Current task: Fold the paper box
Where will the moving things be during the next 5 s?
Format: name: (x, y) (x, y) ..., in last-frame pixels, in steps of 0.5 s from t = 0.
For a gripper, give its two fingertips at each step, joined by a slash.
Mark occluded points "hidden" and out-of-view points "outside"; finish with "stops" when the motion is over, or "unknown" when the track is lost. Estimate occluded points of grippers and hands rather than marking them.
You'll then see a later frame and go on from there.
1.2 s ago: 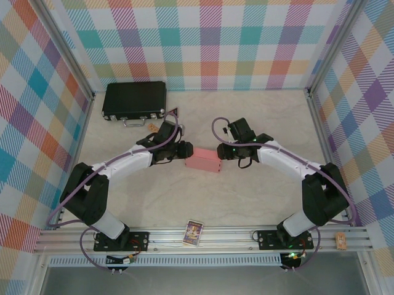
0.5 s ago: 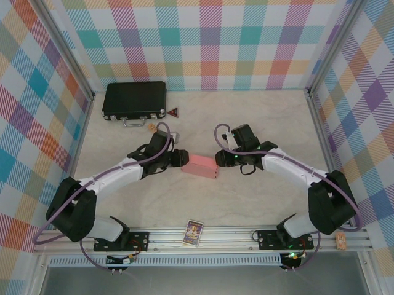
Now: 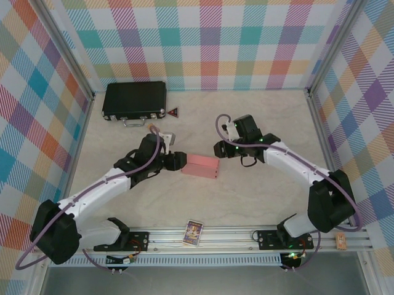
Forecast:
pink paper box: (200, 166) (206, 165) (211, 164) (218, 163) (219, 163) (220, 161) (222, 153) stops
robot's left gripper: (174, 156)/(185, 157) (183, 182)/(185, 183) (194, 175)/(194, 175) (203, 165)/(203, 165) (195, 159)/(197, 159) (166, 155)/(170, 155) (157, 158)/(160, 157) (153, 160)/(158, 159) (146, 157)/(155, 156) (120, 147)/(137, 144) (112, 149)/(133, 144)
robot's right gripper: (216, 151)/(224, 149) (205, 153)/(212, 151) (204, 153)/(211, 151) (208, 154)/(217, 152) (209, 159)/(221, 152) (213, 161)/(221, 153) (217, 150)/(223, 142) (210, 155)/(220, 143) (223, 142)/(241, 137) (271, 136)/(290, 141) (273, 142)/(291, 146)

